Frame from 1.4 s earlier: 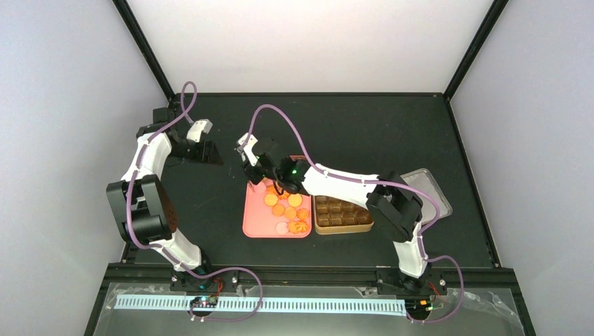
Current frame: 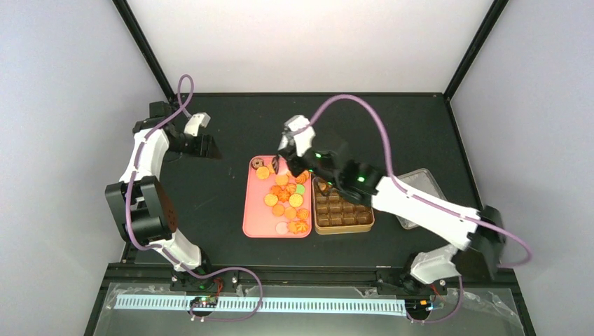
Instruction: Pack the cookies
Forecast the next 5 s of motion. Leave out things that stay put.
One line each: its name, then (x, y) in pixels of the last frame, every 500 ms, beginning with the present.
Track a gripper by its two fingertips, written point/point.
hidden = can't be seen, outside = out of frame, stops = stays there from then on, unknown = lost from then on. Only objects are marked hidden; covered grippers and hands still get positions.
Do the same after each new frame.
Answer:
white-handled metal tongs: (283, 152) (308, 163) (325, 170) (326, 170) (328, 171) (327, 169) (327, 167) (331, 168) (329, 167) stops
pink round cookie: (282, 167) (307, 182) (322, 192) (322, 194) stops
right gripper: (279, 151)/(289, 153) (305, 163)/(313, 163) (321, 170)/(329, 169) (324, 170)/(331, 170) (326, 170)/(334, 171) (324, 168)/(332, 170) (324, 167)/(332, 169) (328, 169)/(336, 171) (327, 168)/(334, 170) (325, 167)/(333, 169) (322, 165)/(331, 167)

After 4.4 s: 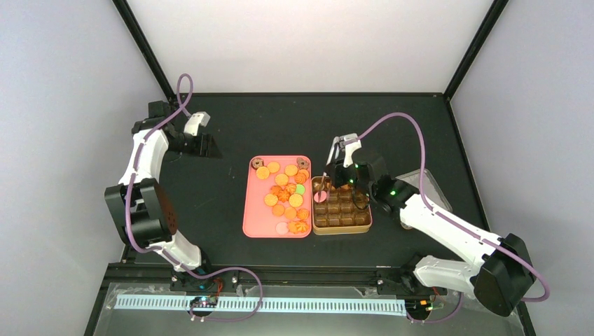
white-handled metal tongs: (328, 167) (326, 166) (327, 167) (327, 166) (325, 165) (348, 159) (360, 147) (368, 156) (368, 156) (366, 154) (364, 126)
left gripper: (223, 155)/(221, 158) (223, 155)/(221, 158) (223, 155)/(221, 158) (223, 155)/(221, 158) (223, 155)/(221, 158) (223, 156)/(221, 159) (227, 160)/(226, 163) (237, 165)/(235, 169) (237, 168)/(235, 171) stops
right gripper: (326, 167)/(333, 169) (323, 165)/(331, 167) (324, 166)/(332, 168) (324, 166)/(332, 168) (322, 165)/(331, 167) (326, 150)/(341, 154) (337, 140)/(351, 143) (351, 150)/(364, 149) (353, 152)/(365, 149) (351, 152)/(365, 150) (352, 129)/(366, 127)

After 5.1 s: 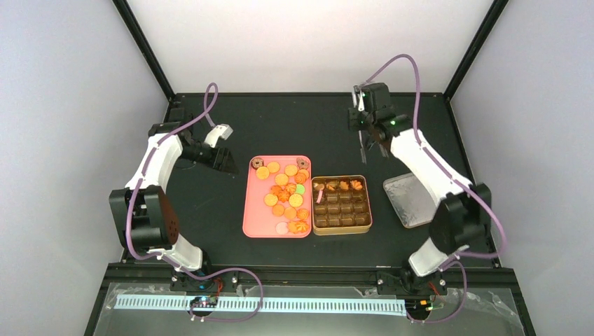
white-handled metal tongs: (364, 123) (305, 144) (302, 153) (309, 161) (313, 152) (286, 144) (257, 148) (244, 148) (247, 141) (251, 146) (266, 162)
left gripper: (239, 170)/(237, 174) (239, 170)/(237, 174) (239, 170)/(237, 174) (239, 170)/(237, 174) (239, 167)/(237, 171) (243, 161)/(241, 169) (247, 156)/(246, 168) (249, 157)/(248, 170) (254, 160)/(251, 172) (257, 167)/(254, 173) (264, 173)/(261, 181)
right gripper: (352, 126)/(367, 124) (298, 151)/(309, 148) (291, 162)/(304, 159) (297, 167)/(310, 164) (301, 162)/(315, 159) (276, 151)/(287, 151) (248, 146)/(254, 150) (236, 144)/(242, 149) (241, 136)/(246, 141) (257, 138)/(256, 154) (270, 158)/(266, 167)

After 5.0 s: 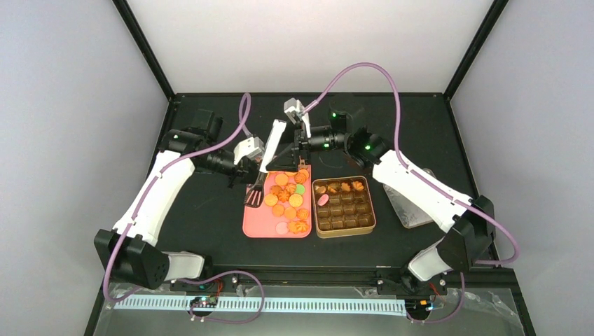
white-handled metal tongs: (266, 163) (267, 166) (267, 168) (268, 169) (268, 168) (269, 167) (271, 166) (281, 165) (290, 165) (286, 172) (283, 178)
left gripper: (265, 174)/(262, 181) (265, 175)/(263, 182) (265, 176)/(263, 183) (265, 177)/(263, 184) (265, 176)/(262, 184) (265, 174)/(261, 186) (262, 171)/(257, 184) (245, 161)/(239, 171) (228, 151)/(222, 158) (228, 157)/(224, 162) (231, 163)/(228, 167)
right gripper: (271, 160)/(266, 168) (270, 162)/(265, 171) (266, 165)/(260, 173) (269, 164)/(264, 171) (270, 163)/(266, 170) (271, 162)/(266, 169) (272, 161)/(268, 168) (281, 161)/(276, 167) (288, 161)/(285, 167) (282, 171)/(283, 173) (277, 178)/(285, 177)

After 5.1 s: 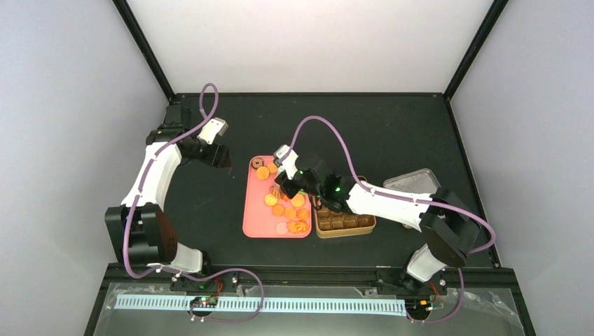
white-handled metal tongs: (283, 178) (287, 177) (285, 179) (280, 184) (293, 173) (303, 164) (294, 171) (288, 174) (284, 177) (283, 181) (283, 182)
right gripper: (277, 179)/(285, 177) (280, 178)/(289, 176) (280, 181)/(288, 179) (275, 187)/(283, 185) (286, 174)/(295, 174) (296, 164)/(305, 165) (288, 173)/(296, 171) (283, 175)/(291, 173) (279, 178)/(287, 176) (277, 183)/(286, 181) (277, 184)/(285, 182)

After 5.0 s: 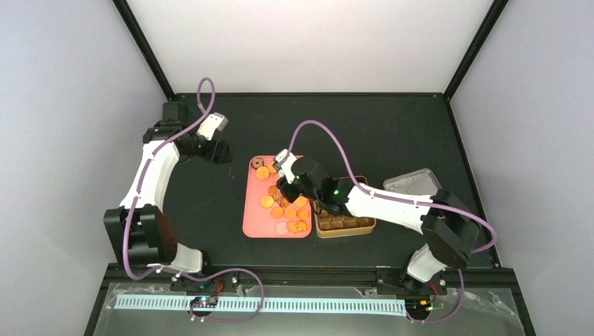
white-handled metal tongs: (283, 182) (280, 183) (295, 173) (325, 170) (340, 179) (335, 177) (321, 168) (303, 162) (283, 168) (268, 172) (272, 170)
orange swirl cookie: (285, 201) (283, 202) (295, 190) (321, 184) (335, 195) (336, 198) (335, 199) (335, 200) (335, 200) (335, 200) hidden
right gripper: (277, 184)/(285, 182) (274, 185)/(282, 183) (290, 173)/(298, 173) (321, 168)/(329, 170) (334, 178)/(342, 179) (329, 177)/(338, 178) (316, 167)/(325, 169) (297, 161)/(305, 163) (277, 166)/(286, 165) (262, 170)/(271, 168) (265, 169)/(274, 167)

